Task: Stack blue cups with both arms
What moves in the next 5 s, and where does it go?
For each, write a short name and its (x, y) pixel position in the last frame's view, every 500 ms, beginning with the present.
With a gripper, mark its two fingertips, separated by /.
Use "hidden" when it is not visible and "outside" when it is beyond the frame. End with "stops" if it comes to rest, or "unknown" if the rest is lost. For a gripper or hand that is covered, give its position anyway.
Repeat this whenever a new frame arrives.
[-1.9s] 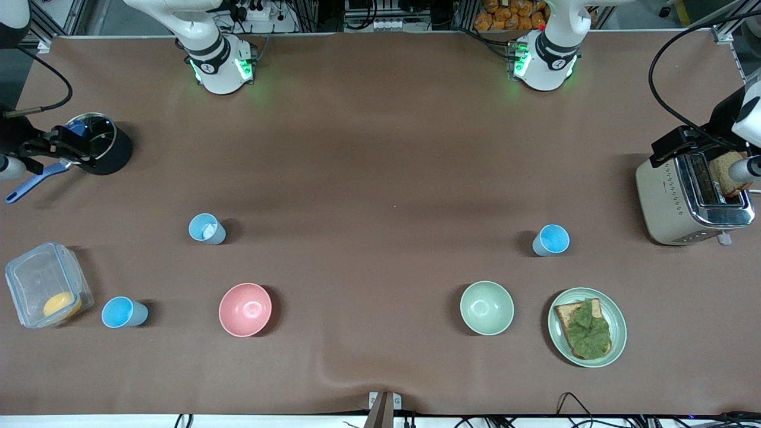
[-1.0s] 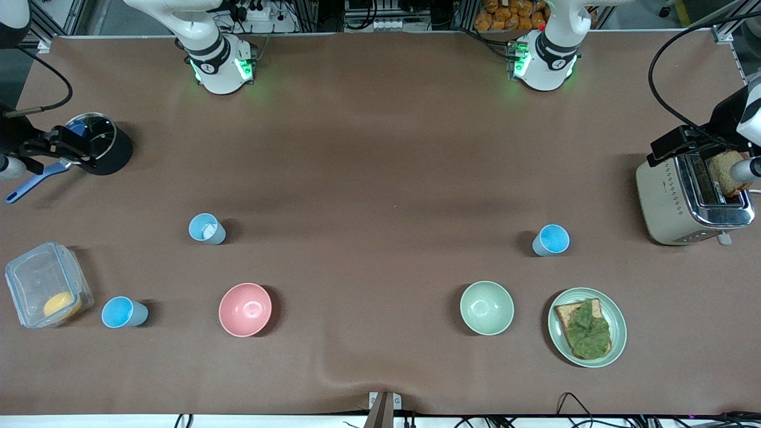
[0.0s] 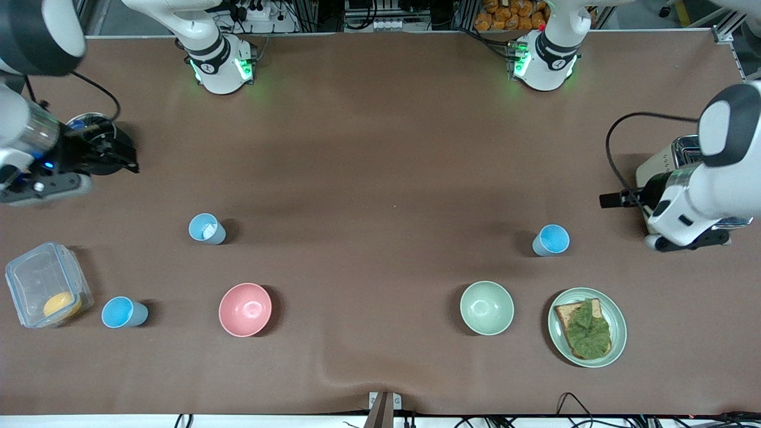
robot's left gripper: (602, 202)/(642, 196) (586, 226)/(623, 220) (572, 248)/(605, 242) (556, 254)/(588, 249) (565, 254)/(597, 247) (538, 242)/(569, 234) (544, 245)/(575, 236) (555, 248)/(586, 236) (549, 244)/(575, 233) (558, 240)/(562, 239) (563, 244)/(563, 244)
robot's right gripper: (92, 178)/(136, 169) (146, 209)/(186, 205) (191, 218)/(225, 219) (213, 222)/(247, 225) (197, 232)/(231, 234) (211, 232)/(221, 233) (210, 233)/(211, 233) (277, 217)/(278, 217) (334, 216)/(335, 216) (362, 219)/(363, 220) (365, 218)/(372, 221)

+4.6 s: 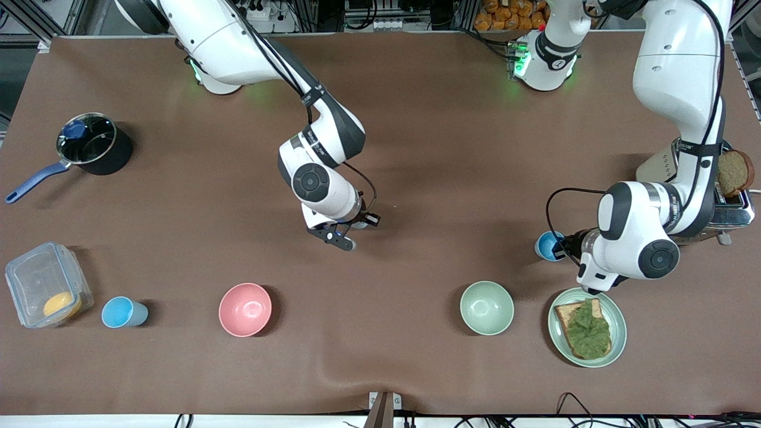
bright blue cup: (551, 246) (532, 244) (514, 241) (469, 225) (399, 196) (365, 191) (362, 194) (362, 197) (361, 203) (360, 207) (360, 209)
robot's left gripper: (561, 241)/(562, 241) (563, 244)/(564, 244) (554, 244)/(555, 244) (479, 224)/(480, 223) (407, 189)/(408, 189) (375, 188)/(376, 188) (374, 189)/(375, 189) (374, 192)/(375, 191) (372, 200)/(373, 200) (372, 202)/(374, 201) (366, 204)/(378, 199)
robot's right gripper: (365, 218)/(366, 218) (361, 219)/(374, 225) (317, 216)/(348, 232) (207, 232)/(244, 240) (115, 221)/(157, 218) (95, 196)/(140, 194) (82, 179)/(128, 177) (68, 180)/(116, 178) stops

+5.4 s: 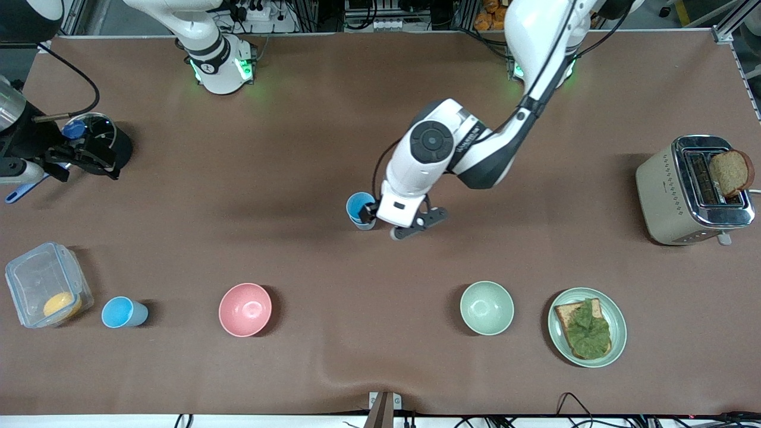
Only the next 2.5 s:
robot's left gripper: (370, 220)/(401, 206) (441, 245)/(474, 231) (503, 229)/(541, 219) (529, 208)/(570, 201) (590, 176)/(636, 169) (624, 151)/(671, 142)

